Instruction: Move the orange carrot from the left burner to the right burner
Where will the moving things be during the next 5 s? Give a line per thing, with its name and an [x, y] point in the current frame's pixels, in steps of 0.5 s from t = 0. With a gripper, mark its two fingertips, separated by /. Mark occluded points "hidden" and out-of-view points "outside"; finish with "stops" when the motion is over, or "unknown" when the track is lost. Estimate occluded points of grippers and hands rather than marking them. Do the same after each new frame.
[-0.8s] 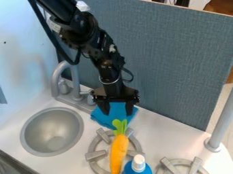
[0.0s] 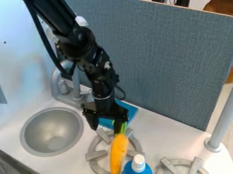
orange plush carrot: [119, 148] [119, 148] [119, 148] [118, 150] [119, 143] [125, 130] [152, 118] [180, 141] [193, 166] [191, 173] [188, 173]
black robot gripper: [95, 130]/[117, 134] [99, 137]/[121, 142] [103, 144]/[124, 150] [108, 152]/[126, 158] [111, 145]/[128, 150] [117, 130]/[133, 134] [143, 118]/[162, 124] [170, 139]/[191, 146] [183, 165]/[204, 169] [182, 173]/[201, 173] [179, 173]/[197, 173]

